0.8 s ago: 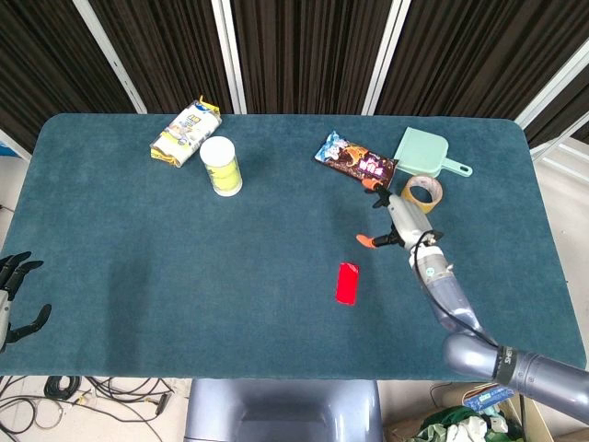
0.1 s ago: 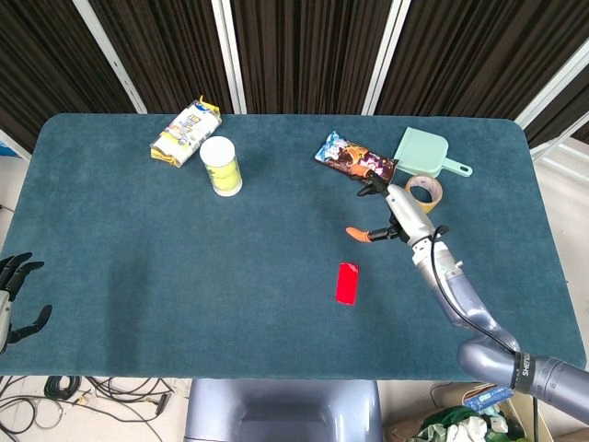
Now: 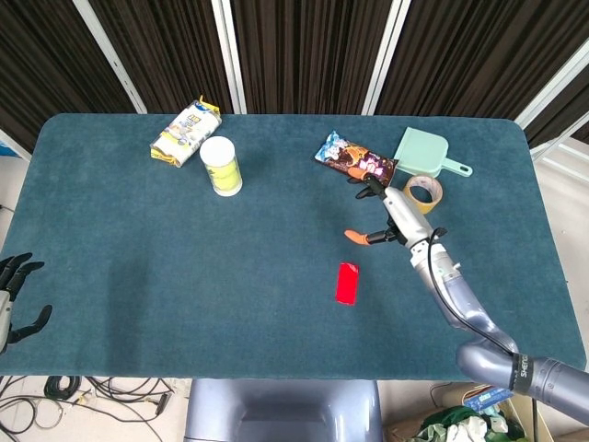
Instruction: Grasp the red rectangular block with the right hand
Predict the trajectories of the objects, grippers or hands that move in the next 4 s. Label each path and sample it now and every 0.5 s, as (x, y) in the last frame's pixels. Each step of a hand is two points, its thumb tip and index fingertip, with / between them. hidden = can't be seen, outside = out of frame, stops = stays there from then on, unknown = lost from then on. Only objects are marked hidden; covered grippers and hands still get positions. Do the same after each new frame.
right robot hand: (346, 232)/(350, 170) (350, 244)/(352, 192) (347, 278)/(347, 250) (350, 275)/(351, 254) (352, 272)/(354, 258) (352, 274)/(354, 264) (351, 273)/(353, 265) (349, 274)/(351, 269) (346, 276)/(347, 271)

